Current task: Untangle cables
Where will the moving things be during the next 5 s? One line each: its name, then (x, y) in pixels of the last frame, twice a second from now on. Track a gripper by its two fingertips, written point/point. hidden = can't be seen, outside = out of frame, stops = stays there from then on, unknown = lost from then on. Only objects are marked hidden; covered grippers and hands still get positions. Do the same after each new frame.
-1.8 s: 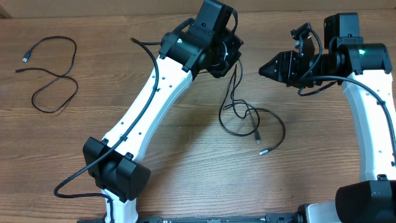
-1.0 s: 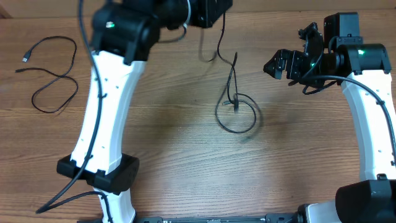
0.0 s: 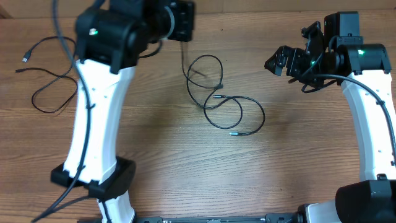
black cable with black plugs: (192, 65) (126, 71) (123, 87) (113, 61) (103, 36) (100, 28) (124, 36) (144, 43) (131, 43) (118, 41) (125, 40)
robot's left gripper: (189, 17)/(189, 17) (102, 14)/(103, 14) (106, 23)/(106, 23) outside outside (127, 16)/(127, 16) (164, 31)/(164, 31) (171, 56)/(171, 56) (119, 45)/(119, 45) (83, 55)/(98, 47) (103, 53)/(126, 39)

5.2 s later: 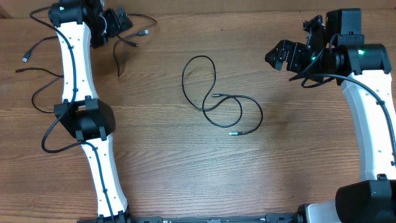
black cable with black plugs: (129, 39) (143, 48) stops
black cable with silver plugs: (221, 100) (221, 100) (221, 100) (221, 100) (222, 101) (221, 105) (163, 91) (92, 111) (54, 131) (52, 124) (59, 111)
robot's left gripper: (110, 36)/(132, 22) (118, 8)/outside (168, 44)/(201, 36) (169, 79)/(198, 70) (181, 99)/(198, 94) (186, 106)/(186, 106) (165, 60)/(165, 60) (46, 64)/(46, 64) outside outside (23, 76)/(23, 76)

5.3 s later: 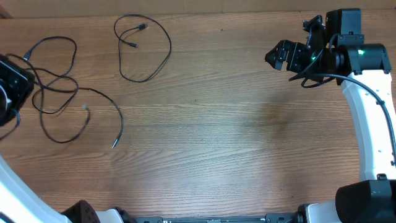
black cable with silver plugs: (64, 103) (59, 124) (62, 144) (74, 136) (82, 123) (82, 126) (82, 131) (104, 99) (116, 84) (104, 100) (93, 117)
robot's left gripper: (32, 76)/(32, 76) (19, 93)/(19, 93) (31, 129)/(32, 129) (42, 92)/(42, 92) (43, 86)/(43, 86) (44, 99)/(44, 99) (40, 105)/(40, 105) (61, 65)/(61, 65) (71, 48)/(71, 48) (27, 94)/(27, 93) (54, 69)/(54, 69)

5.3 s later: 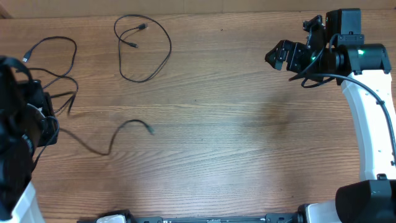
black cable with silver plugs: (85, 127) (79, 154) (63, 153) (63, 158) (59, 160) (53, 138) (53, 143) stops
robot's left gripper: (41, 98)/(40, 98) (57, 130)/(57, 129) (75, 151)/(74, 148) (57, 145)/(57, 140) (50, 150)/(49, 127) (58, 114)/(61, 101) (76, 101)/(84, 76) (110, 69)/(133, 51) (75, 104)/(108, 84) (78, 151)/(111, 128) (80, 161)/(114, 138)

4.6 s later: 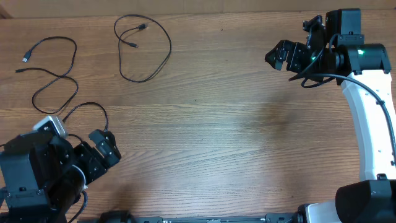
robot's left gripper: (79, 158)/(112, 134) (83, 161)/(117, 139) (81, 165)/(116, 144) (73, 195)/(109, 178) outside/(107, 214) outside (82, 177)/(113, 164) (100, 142)/(128, 133) (102, 133)/(134, 129) stops

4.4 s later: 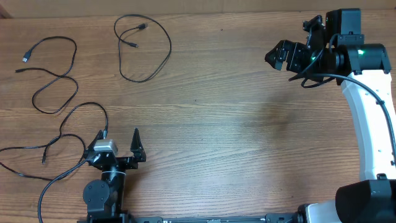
robot's right gripper: (268, 59)/(295, 67) (268, 59)/(295, 67) (268, 59)/(295, 67) (268, 59)/(295, 67) (268, 52)/(295, 60) (274, 46)/(302, 51) (278, 68)/(309, 61) (280, 94)/(312, 82) (287, 112)/(320, 102) (286, 122)/(316, 116) (283, 127)/(312, 122)

